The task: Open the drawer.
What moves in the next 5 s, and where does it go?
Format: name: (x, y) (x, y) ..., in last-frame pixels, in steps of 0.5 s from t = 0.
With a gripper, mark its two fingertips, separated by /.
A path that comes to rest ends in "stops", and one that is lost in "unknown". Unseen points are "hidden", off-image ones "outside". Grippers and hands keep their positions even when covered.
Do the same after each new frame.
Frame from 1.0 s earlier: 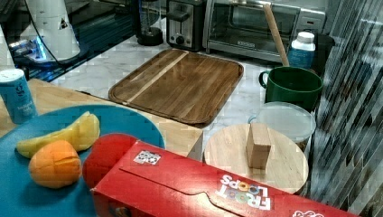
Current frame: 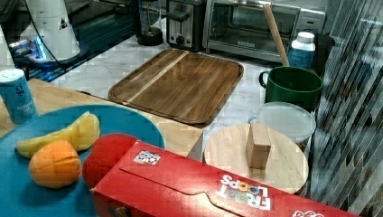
black robot gripper: outside outside outside (125, 47)/(154, 36) (128, 61)/(157, 49) (131, 75)/(159, 61) (135, 89)/(162, 74) (127, 103)/(157, 88) (123, 107)/(154, 94) (119, 111)/(152, 101) (120, 112)/(156, 104)

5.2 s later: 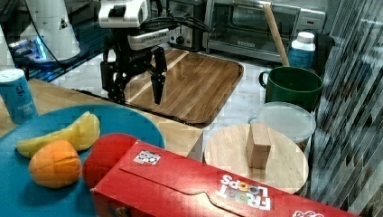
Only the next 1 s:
wooden drawer with black handle: (104, 135) (123, 117) (142, 100)
black robot gripper: (121, 112)/(158, 104) (143, 95)/(174, 88) (165, 78)/(189, 71)

